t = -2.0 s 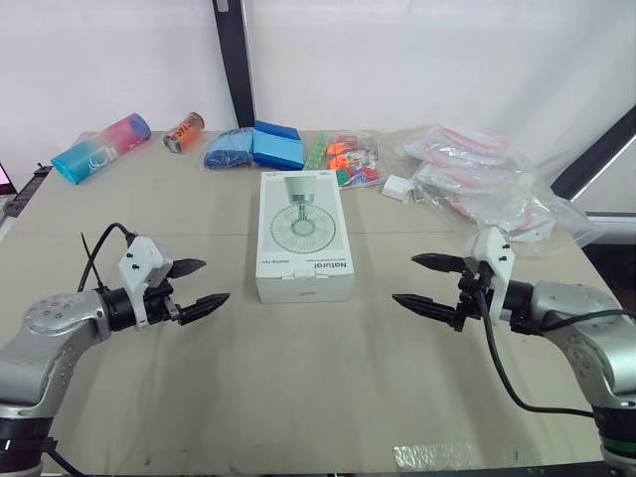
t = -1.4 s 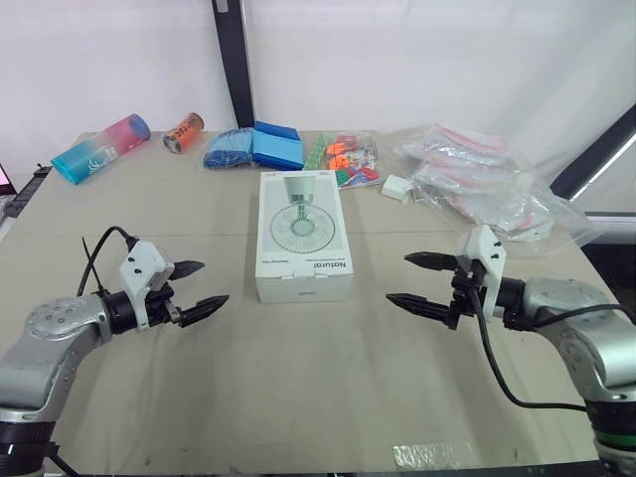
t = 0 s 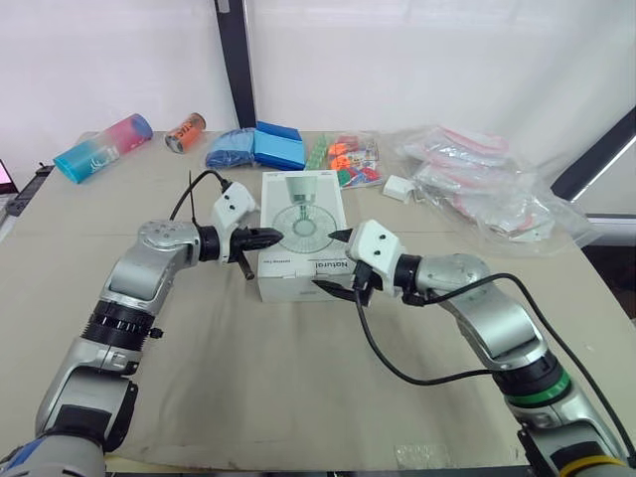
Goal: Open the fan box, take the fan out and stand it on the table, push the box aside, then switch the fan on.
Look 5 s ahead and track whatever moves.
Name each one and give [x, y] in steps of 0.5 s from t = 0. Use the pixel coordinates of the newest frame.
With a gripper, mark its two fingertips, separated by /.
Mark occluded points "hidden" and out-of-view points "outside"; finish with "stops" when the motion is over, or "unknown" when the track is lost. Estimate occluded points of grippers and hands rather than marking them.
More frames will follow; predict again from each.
left gripper: [283, 235]/[284, 236] [283, 236]/[284, 238] [282, 237]/[283, 239] [281, 238]/[281, 240] [279, 240]/[279, 241] [275, 243]/[276, 245] [269, 244]/[270, 246] [254, 232]/[254, 235] [256, 231]/[257, 234] [270, 242]/[271, 244] [271, 240]/[272, 242]
right gripper: [328, 235]/[311, 280] [322, 232]/[301, 274] [334, 258]/[316, 301] [346, 284]/[332, 329] [359, 310]/[347, 356] [346, 300]/[332, 341] [342, 273]/[333, 310] [337, 242]/[322, 270] [331, 242]/[316, 259] [330, 245]/[325, 252] [339, 263]/[335, 269]

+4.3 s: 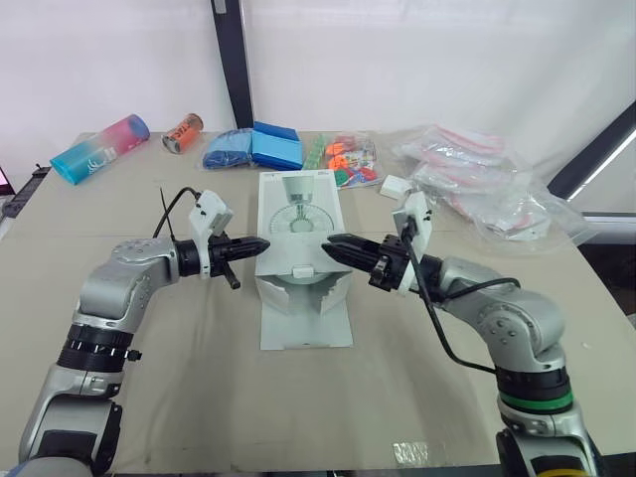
left gripper: [269, 242]/[270, 244] [270, 241]/[271, 243] [271, 239]/[272, 241] [272, 237]/[273, 240] [272, 237]/[273, 239] [274, 236]/[274, 238] [274, 234]/[275, 236] [275, 234]/[276, 236] [275, 236]/[276, 237] [260, 235]/[261, 236] [288, 228]/[289, 230]
right gripper: [327, 237]/[321, 245] [335, 256]/[331, 262] [344, 274]/[341, 279] [352, 292]/[351, 295] [342, 269]/[341, 272] [327, 276]/[326, 279] [348, 288]/[347, 291] [353, 276]/[352, 279] [351, 260]/[350, 263] [363, 284]/[362, 287] [349, 222]/[348, 225]

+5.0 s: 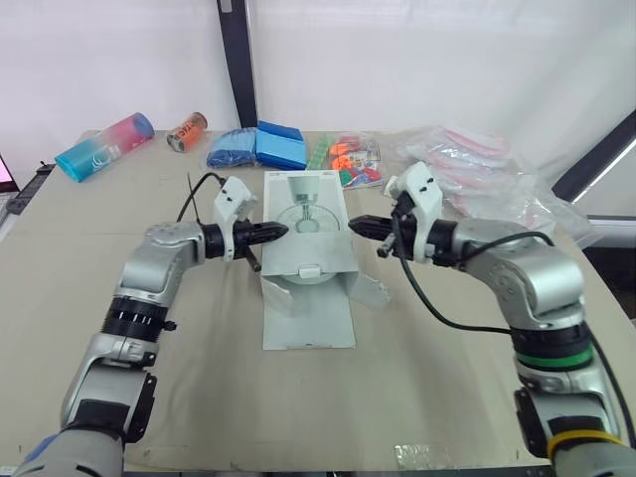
left gripper: [288, 228]/[289, 230] [286, 240]/[287, 242] [283, 252]/[284, 254] [280, 264]/[281, 266] [281, 276]/[282, 278] [271, 279]/[272, 282] [287, 280]/[288, 283] [276, 283]/[277, 286] [256, 287]/[257, 290] [248, 281]/[249, 284] [252, 268]/[253, 270]
right gripper: [349, 222]/[348, 225] [334, 231]/[333, 234] [320, 241]/[319, 244] [305, 250]/[304, 253] [304, 247]/[303, 250] [303, 245]/[302, 248] [301, 244]/[300, 247] [304, 243]/[303, 246] [307, 241]/[306, 244] [311, 240]/[310, 243] [314, 240]/[313, 242]

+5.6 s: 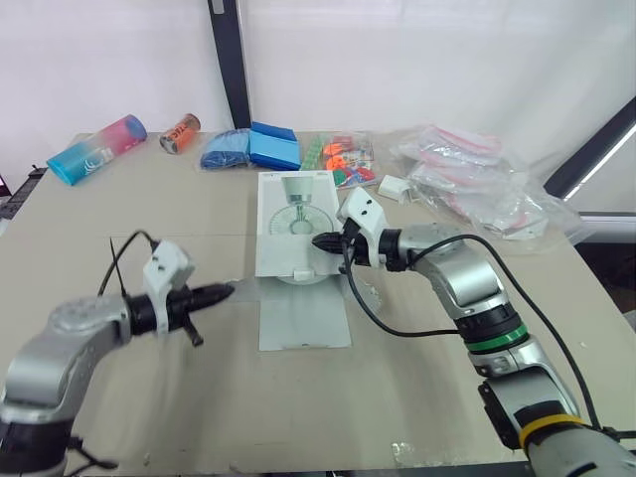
left gripper: [234, 287]/[235, 289] [261, 307]/[262, 309] [289, 327]/[290, 330] [308, 303]/[309, 307] [314, 289]/[314, 295] [313, 285]/[312, 292] [311, 281]/[310, 289] [312, 276]/[311, 284] [310, 278]/[310, 284] stops

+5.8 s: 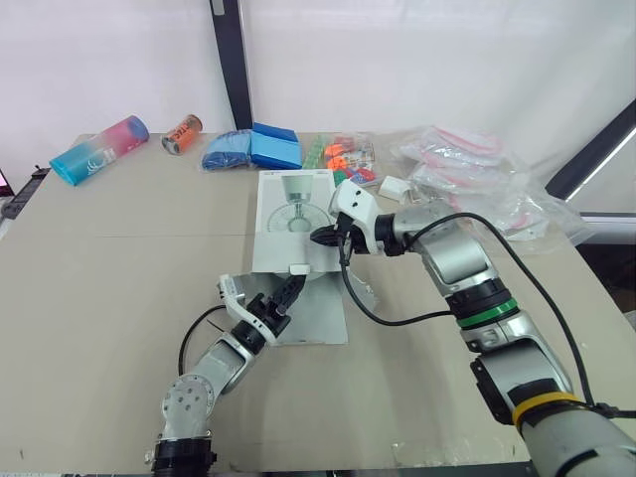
mint green desk fan: [299, 238] [299, 238] [299, 238] [299, 238] [299, 238] [298, 238] [298, 237] [296, 244] [295, 256] [297, 257] [296, 274]
left gripper: [305, 272]/[305, 280] [307, 275]/[307, 281] [306, 273]/[307, 278] [304, 267]/[304, 275] [302, 268]/[303, 276] [301, 268]/[301, 277] [301, 268]/[301, 275] [298, 278]/[299, 283] [294, 292]/[294, 297] [294, 274]/[293, 282] [291, 295]/[292, 300]

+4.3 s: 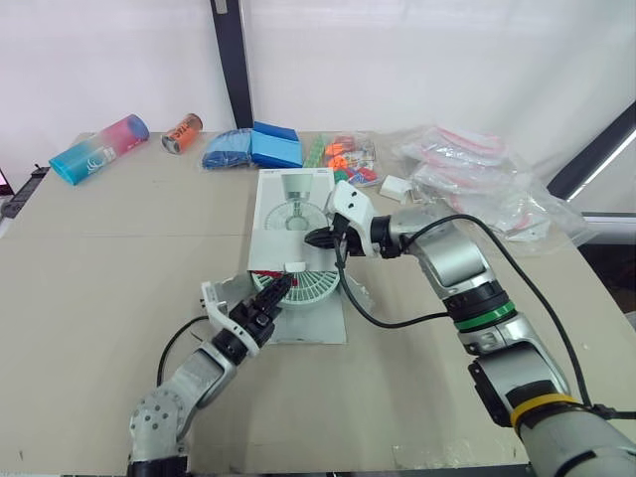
mint green desk fan: [296, 256] [297, 257] [293, 300] [293, 304] stops
left gripper: [293, 273]/[291, 283] [295, 276]/[296, 281] [285, 324]/[286, 327] [255, 329]/[261, 345] [224, 333]/[236, 363] [215, 324]/[228, 368] [234, 306]/[238, 354] [250, 304]/[247, 342] [272, 302]/[265, 334] [278, 312]/[270, 332] [276, 324]/[269, 336]
right gripper: [304, 236]/[303, 240] [303, 236]/[302, 238] [302, 236]/[301, 240] [312, 233]/[311, 236] [321, 230]/[320, 233] [355, 251]/[357, 274] [397, 288]/[400, 338] [396, 291]/[394, 340] [393, 292]/[387, 341] [393, 290]/[385, 339] [389, 284]/[382, 335]

